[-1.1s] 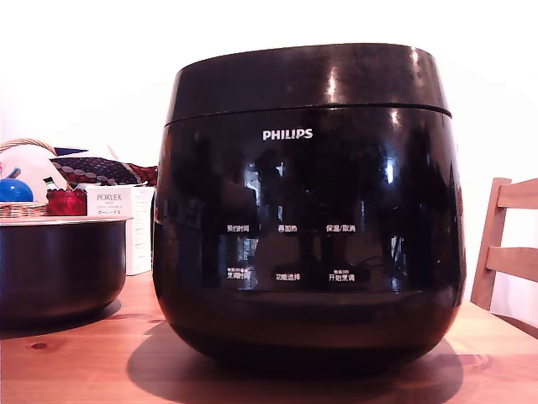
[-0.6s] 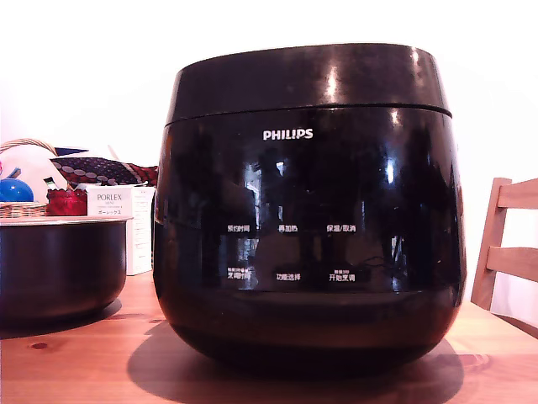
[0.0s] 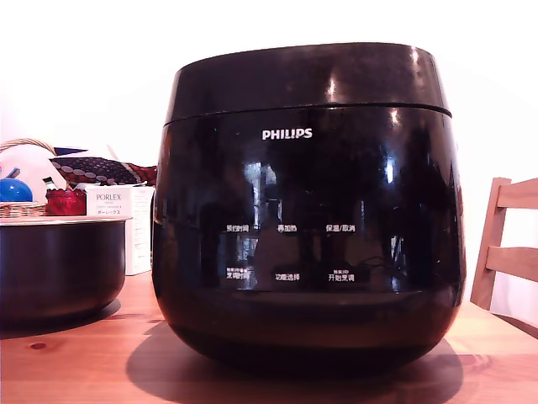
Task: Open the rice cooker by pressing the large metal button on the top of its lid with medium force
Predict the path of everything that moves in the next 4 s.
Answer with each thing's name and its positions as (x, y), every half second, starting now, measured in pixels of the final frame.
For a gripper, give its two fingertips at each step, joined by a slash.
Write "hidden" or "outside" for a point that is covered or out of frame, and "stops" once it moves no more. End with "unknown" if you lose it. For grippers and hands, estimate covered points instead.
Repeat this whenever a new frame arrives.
black rice cooker lid: (308, 79) (308, 79) (308, 79) (308, 79) (308, 79) (308, 79) (308, 73) (308, 64) (308, 54)
black robot gripper: outside outside outside outside (307, 35)/(312, 27) (307, 46)/(312, 40) outside outside outside

